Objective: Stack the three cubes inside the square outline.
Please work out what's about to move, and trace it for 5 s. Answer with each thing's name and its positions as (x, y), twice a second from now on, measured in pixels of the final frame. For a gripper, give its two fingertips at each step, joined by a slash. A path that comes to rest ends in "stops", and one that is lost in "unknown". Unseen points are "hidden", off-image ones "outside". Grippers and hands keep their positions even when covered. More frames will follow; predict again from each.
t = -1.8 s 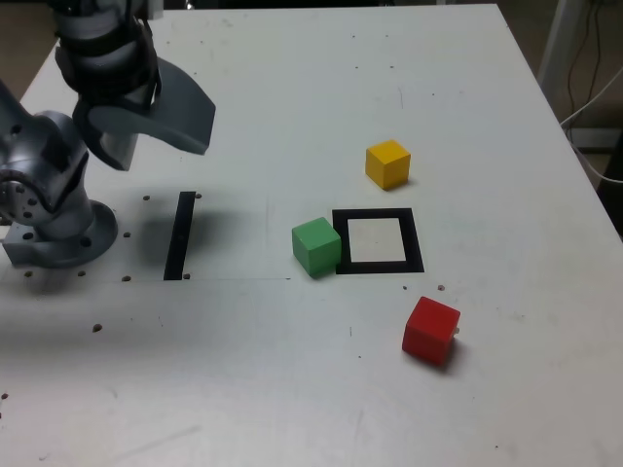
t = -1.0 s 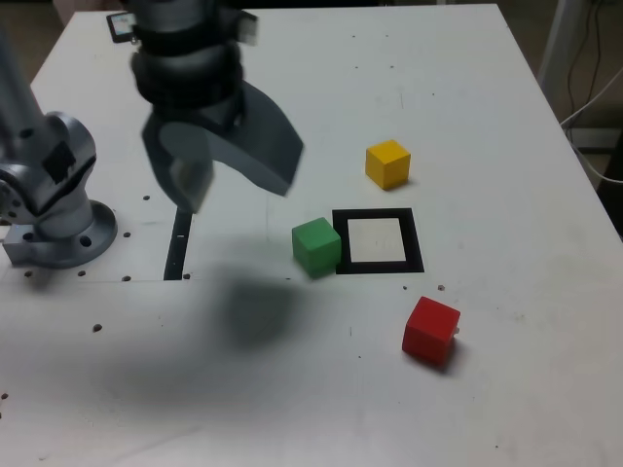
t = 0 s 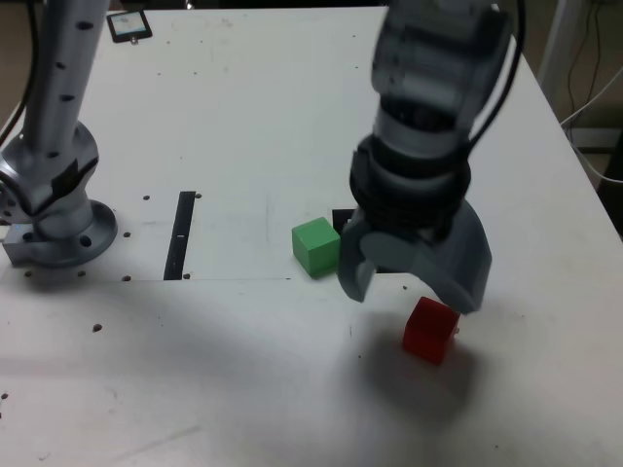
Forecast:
red cube: (431, 331) (431, 331) (427, 330) (420, 324) (398, 230) (403, 204) (397, 210) (386, 219) (378, 227) (378, 231) (379, 233)
gripper: (464, 317)/(372, 282) (465, 350)/(390, 315) (457, 355)/(404, 328) (436, 347)/(410, 333) (414, 241)/(386, 233) (416, 215)/(390, 211) (396, 225)/(371, 222) (392, 232)/(367, 229) (388, 241)/(363, 238) (443, 245)/(358, 235) (440, 230)/(352, 222)

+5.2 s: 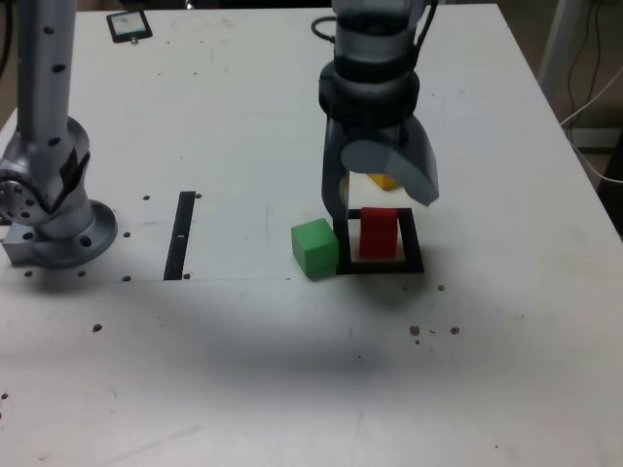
yellow cube: (387, 164) (387, 164) (387, 164) (387, 164) (387, 164) (388, 164) (390, 160) (385, 135) (374, 151) (367, 178) (371, 191)
gripper: (436, 210)/(347, 202) (423, 157)/(338, 146) (430, 155)/(353, 140) (431, 168)/(359, 150) (415, 187)/(359, 171) (398, 178)/(368, 170) (395, 173)/(376, 168) (389, 148)/(366, 142) (376, 167)/(354, 159) (373, 193)/(351, 183) (381, 221)/(358, 211)

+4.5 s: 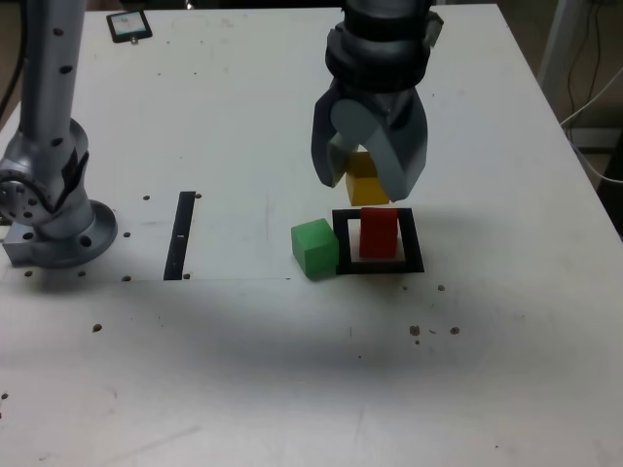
yellow cube: (367, 178) (371, 191) (375, 203) (380, 210) stops
gripper: (373, 193)/(351, 183) (381, 221)/(358, 211) (406, 229)/(357, 207) (436, 238)/(354, 201) (417, 216)/(334, 181) (290, 222)/(218, 168) (263, 288)/(215, 215) (294, 300)/(249, 228) (322, 303)/(280, 231) (349, 293)/(306, 232) (333, 276)/(304, 237)

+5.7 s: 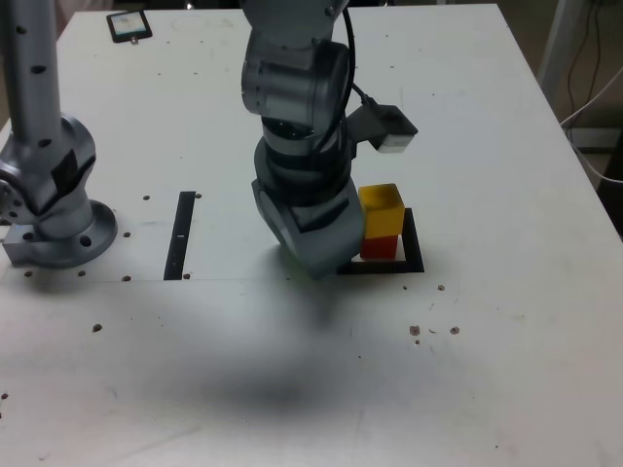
green cube: hidden hidden hidden (348, 149) (357, 156) (378, 175) (382, 177) stops
gripper: (326, 266)/(307, 241) (309, 207)/(286, 184) (360, 165)/(327, 149) (376, 158)/(338, 152) (388, 172)/(349, 168) (399, 189)/(362, 182) (445, 194)/(357, 177) (442, 173)/(348, 157) (372, 105)/(266, 100) (245, 178)/(152, 158) (225, 197)/(140, 174)

